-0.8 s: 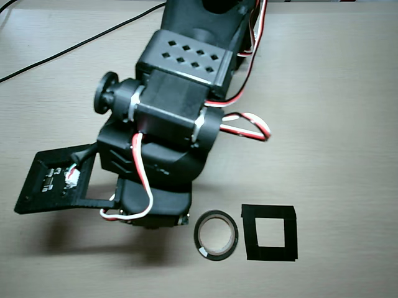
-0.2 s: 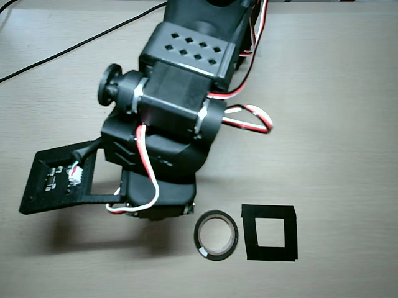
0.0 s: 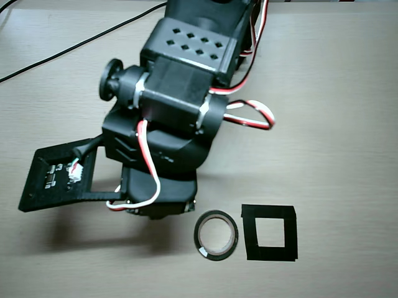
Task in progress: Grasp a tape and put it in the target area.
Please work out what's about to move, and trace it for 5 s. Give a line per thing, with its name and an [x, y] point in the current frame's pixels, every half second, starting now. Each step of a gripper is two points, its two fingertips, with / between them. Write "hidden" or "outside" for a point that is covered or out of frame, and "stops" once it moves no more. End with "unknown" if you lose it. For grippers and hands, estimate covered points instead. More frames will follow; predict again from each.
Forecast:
robot gripper: [154, 217]/[161, 217] [164, 215]/[171, 214] [197, 209]/[205, 206] [215, 210]/[229, 200] [215, 220]/[233, 205] [219, 224]/[231, 213] [234, 228]/[242, 219] [251, 231]/[257, 224] [269, 228]/[275, 221] [282, 229]/[289, 221] [278, 238]/[287, 228]

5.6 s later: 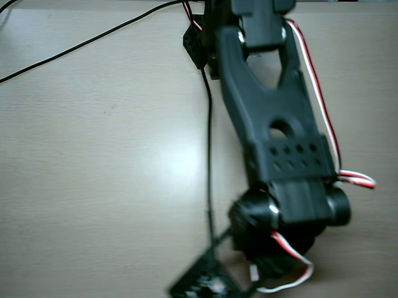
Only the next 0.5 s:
robot gripper: [272, 250]/[285, 238] [176, 241]/[185, 238]

